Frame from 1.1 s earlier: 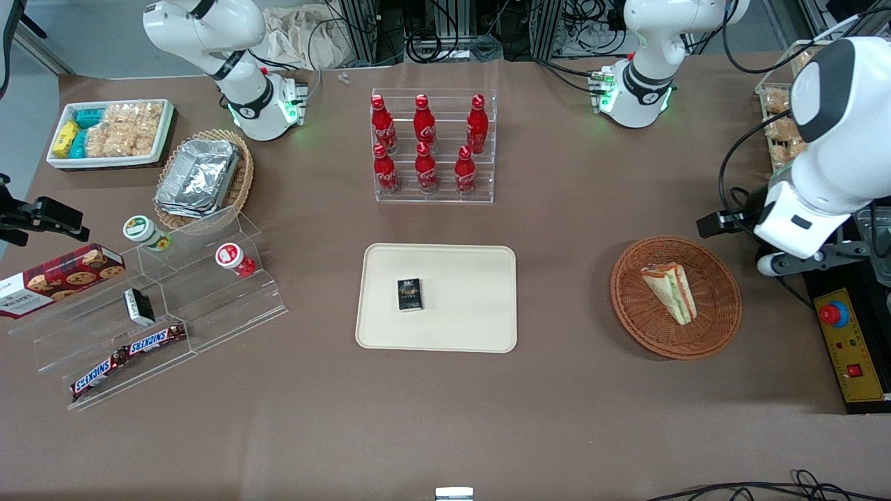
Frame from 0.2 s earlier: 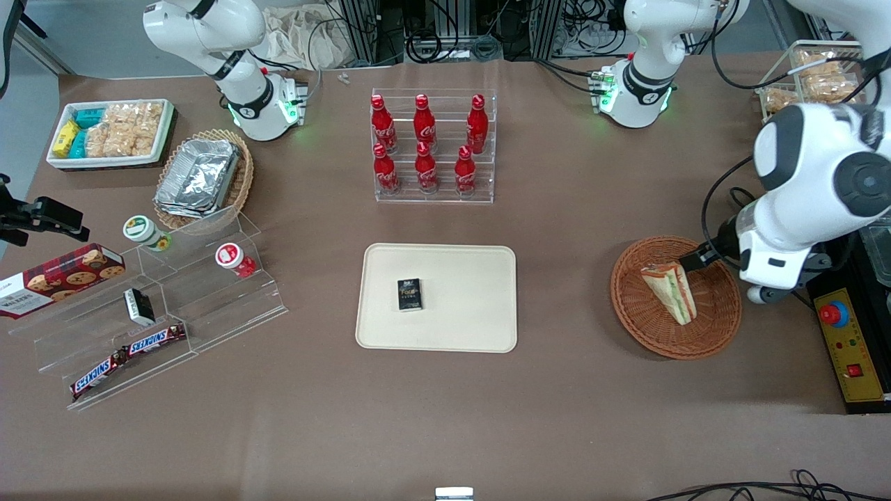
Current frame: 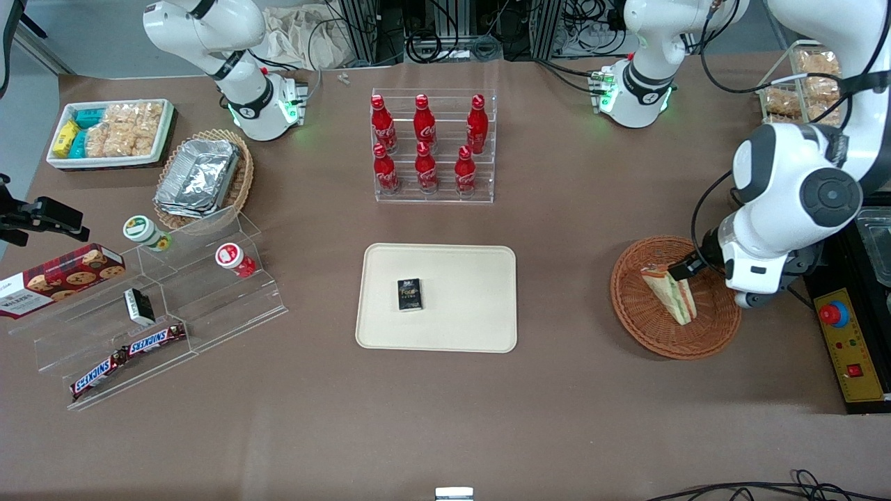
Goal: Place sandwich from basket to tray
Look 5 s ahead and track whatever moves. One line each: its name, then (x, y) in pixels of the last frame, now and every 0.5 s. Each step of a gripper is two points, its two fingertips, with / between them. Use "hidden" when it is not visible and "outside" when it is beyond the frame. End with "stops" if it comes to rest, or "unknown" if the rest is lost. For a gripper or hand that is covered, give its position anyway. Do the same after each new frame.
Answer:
gripper: (678, 276)/(711, 251) (671, 291)/(700, 266) (664, 301)/(691, 277) (659, 299)/(685, 278) (674, 293)/(685, 286) (698, 273)/(705, 271) (621, 252)/(629, 251) (522, 262)/(529, 263) (496, 281)/(503, 281) (488, 285)/(496, 286) (478, 285)/(507, 287)

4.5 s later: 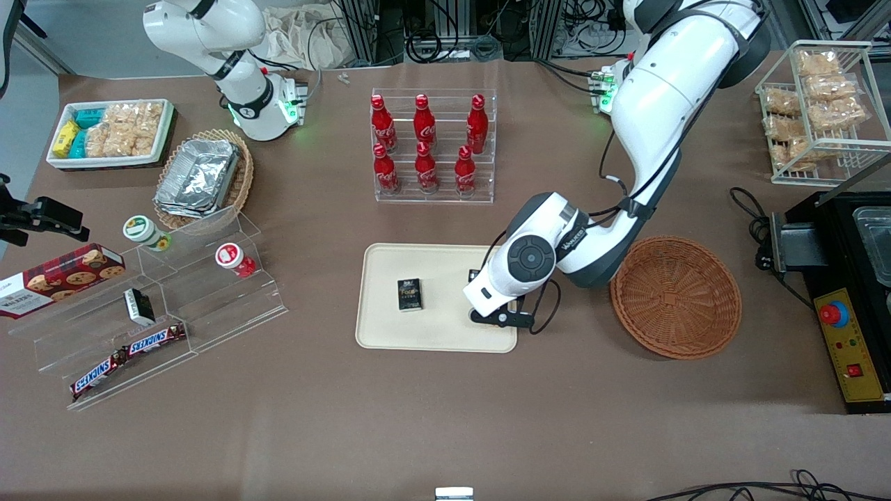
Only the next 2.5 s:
gripper: (489, 285)/(496, 286) (479, 285)/(506, 287) (485, 271)/(526, 274) (556, 228)/(603, 225) (644, 221)/(694, 211) (698, 215)/(750, 206)

